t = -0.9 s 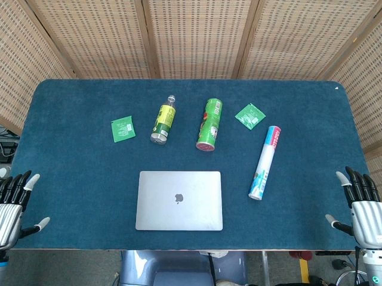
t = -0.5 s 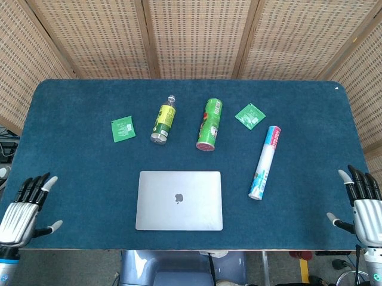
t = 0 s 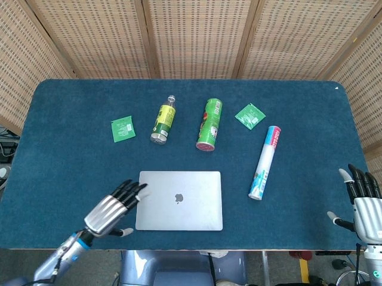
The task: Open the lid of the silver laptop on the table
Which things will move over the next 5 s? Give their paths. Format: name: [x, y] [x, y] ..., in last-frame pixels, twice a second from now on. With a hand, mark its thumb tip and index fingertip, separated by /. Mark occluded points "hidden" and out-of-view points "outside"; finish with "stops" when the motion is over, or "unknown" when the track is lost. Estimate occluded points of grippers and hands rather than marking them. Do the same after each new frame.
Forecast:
silver laptop: [179, 201] [179, 201] [179, 201] [180, 200] [181, 193] [182, 178] stops
left robot hand: [133, 230]/[150, 191] [174, 235]/[202, 207] [177, 235]/[204, 206] [181, 231]/[204, 204] [183, 223]/[204, 200] [186, 191]/[205, 166] [186, 187]/[204, 159] [186, 185]/[204, 155] [187, 184]/[204, 154] [187, 183]/[204, 153] [181, 169]/[196, 138]
right robot hand: [328, 212]/[340, 169] [328, 213]/[340, 169] [328, 213]/[341, 169] [327, 213]/[340, 169] [327, 213]/[340, 169] [310, 216]/[310, 175] [268, 207]/[258, 191] [241, 205]/[228, 196] [232, 208]/[220, 201] [229, 210]/[218, 207] [228, 210]/[217, 206]

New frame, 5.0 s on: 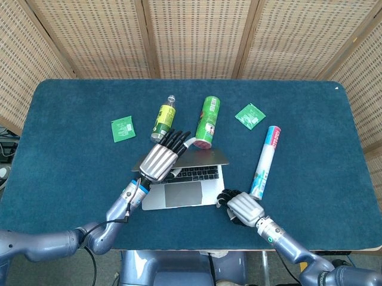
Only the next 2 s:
silver laptop: [181, 179] [181, 172] [180, 163] stops
left robot hand: [181, 169]/[196, 138] [162, 143]/[173, 113] [152, 132]/[160, 102] [146, 133]/[153, 99] [120, 139]/[122, 95]
right robot hand: [228, 210]/[217, 206] [227, 210]/[217, 207] [228, 210]/[217, 207] [230, 206]/[220, 202] [238, 190]/[226, 182]

